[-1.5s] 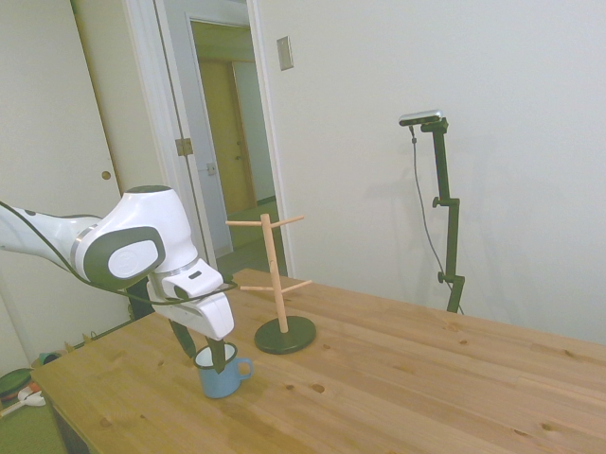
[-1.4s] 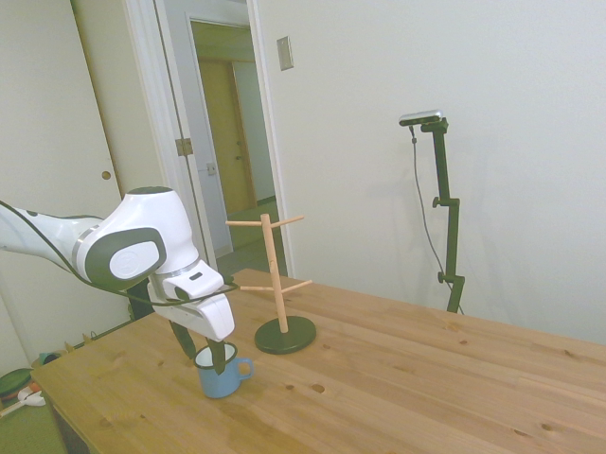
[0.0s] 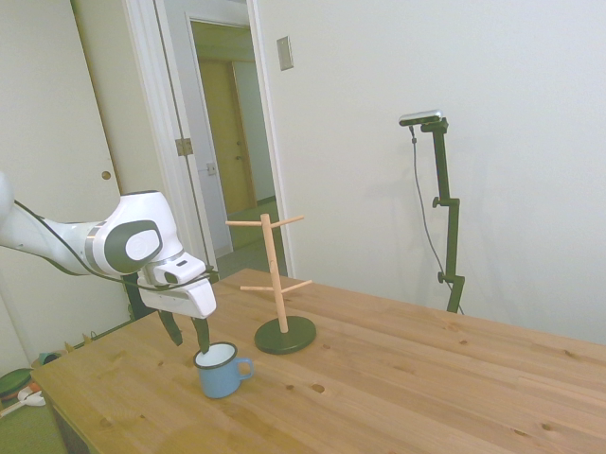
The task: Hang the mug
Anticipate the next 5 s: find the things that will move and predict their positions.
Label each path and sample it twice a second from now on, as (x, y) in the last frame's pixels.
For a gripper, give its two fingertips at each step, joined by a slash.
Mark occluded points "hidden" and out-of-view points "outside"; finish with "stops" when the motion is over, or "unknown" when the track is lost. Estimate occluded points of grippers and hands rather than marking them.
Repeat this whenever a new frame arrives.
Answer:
blue mug: (221, 371) (217, 367) (216, 366) (216, 366) (216, 365) (217, 364) (218, 311) (231, 290) (254, 271) stops
gripper: (205, 348)/(181, 341) (206, 352)/(183, 346) (208, 353)/(184, 347) (206, 353)/(194, 350) (202, 356)/(200, 355) (203, 354)/(203, 354) (202, 313)/(202, 313) (217, 285)/(217, 285) (235, 269)/(235, 269) (241, 265)/(241, 265) (238, 265)/(238, 265)

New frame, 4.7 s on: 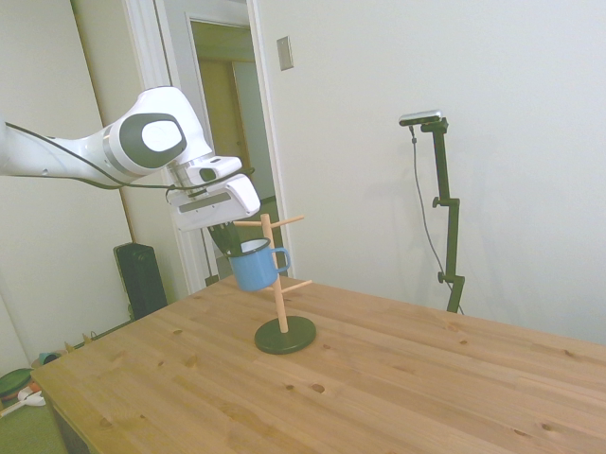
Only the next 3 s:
blue mug: (256, 265) (254, 269) (252, 272) (253, 276) (256, 281) (259, 280) (265, 285)
gripper: (239, 264)/(239, 264) (237, 267)/(237, 267) (236, 269)/(236, 269) (237, 274)/(237, 274) (239, 278)/(239, 278) stops

